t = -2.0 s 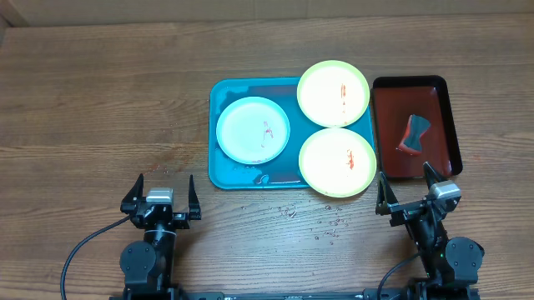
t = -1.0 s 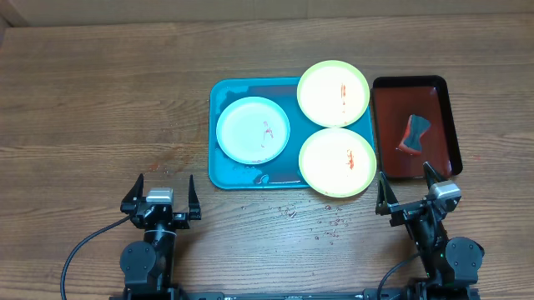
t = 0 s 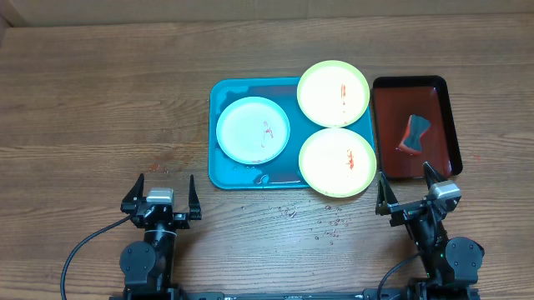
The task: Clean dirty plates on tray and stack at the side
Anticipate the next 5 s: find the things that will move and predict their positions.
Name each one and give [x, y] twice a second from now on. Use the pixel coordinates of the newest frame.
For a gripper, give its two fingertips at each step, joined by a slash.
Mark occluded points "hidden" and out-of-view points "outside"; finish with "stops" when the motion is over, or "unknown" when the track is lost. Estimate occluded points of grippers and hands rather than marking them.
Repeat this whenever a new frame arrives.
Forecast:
robot's left gripper: [144, 176]/[190, 177] [143, 169]/[192, 173] [142, 132]/[191, 139] [159, 105]/[202, 107] [186, 122]/[218, 115] [211, 138]/[234, 134] [215, 129]/[230, 127] [222, 130]/[234, 129] [228, 131]/[228, 131] stops
robot's right gripper: [378, 175]/[421, 164] [376, 177]/[417, 167] [386, 159]/[430, 150] [384, 119]/[426, 124] [379, 117]/[419, 126] [380, 117]/[418, 125] [380, 116]/[418, 124] [381, 116]/[418, 124] [386, 116]/[416, 123] [411, 121]/[432, 131] [416, 129]/[432, 136]

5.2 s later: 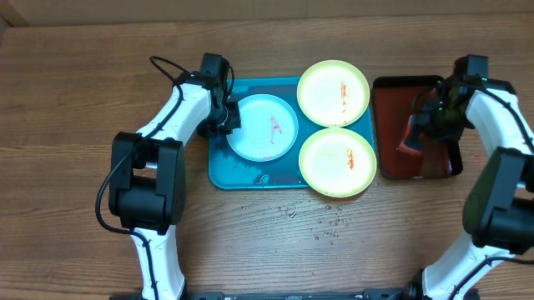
red and dark green sponge: [414, 134] [414, 134] [407, 120] [358, 101] [281, 110] [280, 124] [261, 137] [258, 135] [272, 123] [264, 120] [269, 136]
robot's right gripper: [414, 128]/[424, 133] [412, 133]/[415, 134] [413, 138]/[413, 138] [353, 94]/[353, 94] [282, 113]/[282, 113] [282, 127]/[282, 127] [251, 140]/[251, 140] [273, 137]/[273, 137] [288, 118]/[288, 118] [260, 120]/[260, 120] [252, 152]/[252, 152]

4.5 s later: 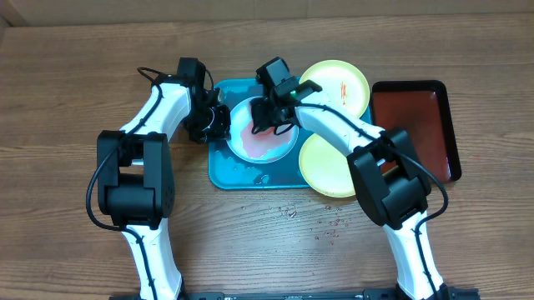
red and dark green sponge: [263, 120] [269, 137] [278, 131] [276, 113] [255, 125] [254, 136] [277, 126] [272, 120] [254, 117] [253, 140] [264, 147]
robot's right gripper: [258, 121]/[258, 121] [255, 154]/[255, 154] [286, 132]/[286, 132] [277, 103]/[277, 103] [247, 124]/[247, 124] [253, 155]/[253, 155] [286, 133]/[286, 133] [272, 104]/[272, 104] [251, 120]/[251, 120] [250, 152]/[250, 152] [270, 148]/[270, 148]

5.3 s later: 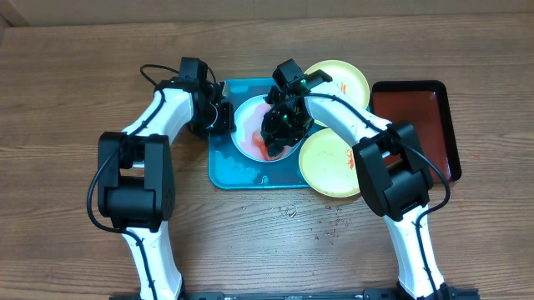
light blue plate: [268, 128] [256, 117] [241, 103] [233, 90] [230, 81] [224, 76] [224, 73] [239, 82] [217, 92] [179, 103] [166, 121]
red and dark green sponge: [269, 143] [303, 109] [342, 70] [365, 47] stops
robot's left gripper: [234, 130]/[234, 130] [232, 129]/[232, 129] [210, 110]/[210, 110] [200, 86]/[200, 86] [196, 85]/[196, 85] [196, 76]/[196, 76] [204, 74]/[204, 74] [214, 84]/[214, 84] [195, 107]/[196, 107] [134, 127]/[134, 127] [137, 145]/[137, 145]
robot's right gripper: [271, 147]/[271, 147] [280, 123]/[280, 123] [349, 54]/[349, 54] [365, 53]/[365, 53] stops

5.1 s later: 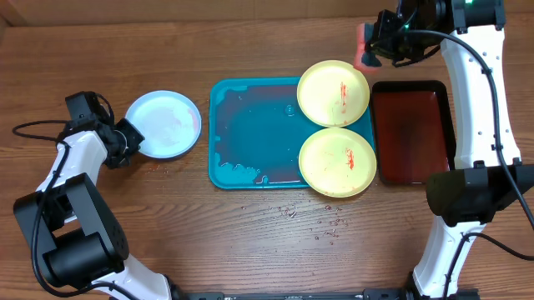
yellow plate: [333, 93] [333, 93] [333, 93] [333, 93] [333, 93] [333, 93] [334, 93] [332, 94] [308, 104] [276, 116] [274, 117]
red and dark green sponge: [367, 47] [367, 47] [367, 47] [367, 49] [367, 52] [367, 54] [367, 55] [368, 57] [352, 64] [315, 88] [294, 112]
robot's left gripper: [135, 146]/[135, 146] [121, 159]/[145, 137] [122, 118]/[149, 104] [224, 64]/[256, 61] [287, 88]/[313, 91] [294, 94]/[305, 95] [293, 94]/[302, 94] [301, 95]/[301, 95] [264, 107]/[264, 107] [244, 122]/[244, 122] [244, 122]/[244, 122]
robot's right gripper: [367, 53]/[367, 53] [367, 54]/[367, 54] [367, 54]/[367, 54] [367, 54]/[367, 54] [368, 58]/[368, 58] [368, 60]/[368, 60] [368, 61]/[368, 61] [369, 62]/[369, 62] [361, 61]/[361, 61] [303, 97]/[303, 97] [299, 118]/[299, 118]

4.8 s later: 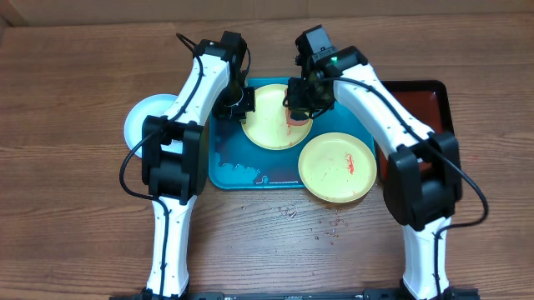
yellow plate: [276, 117] [271, 118] [267, 120] [268, 125] [277, 125] [270, 121] [281, 128] [295, 120] [281, 125] [268, 132] [270, 132]
red and dark green sponge: [296, 108] [291, 117] [278, 125] [276, 141] [292, 120] [271, 117] [267, 139] [277, 133] [266, 138] [256, 146] [257, 146]
robot's left gripper: [244, 122]/[244, 122] [239, 126]/[239, 125] [233, 125]/[233, 125] [235, 127]/[235, 127] [244, 126]/[245, 126] [238, 121]/[238, 121] [242, 121]/[242, 121] [239, 119]/[239, 119] [237, 117]/[242, 115] [234, 114]/[242, 113] [240, 124]/[244, 123]
robot's right gripper: [298, 109]/[298, 109] [295, 119]/[295, 119] [270, 122]/[270, 122] [279, 142]/[279, 142] [291, 118]/[291, 118] [266, 117]/[266, 117] [261, 147]/[261, 147] [286, 131]/[286, 131] [264, 140]/[264, 140] [253, 151]/[253, 151] [255, 149]/[255, 149]

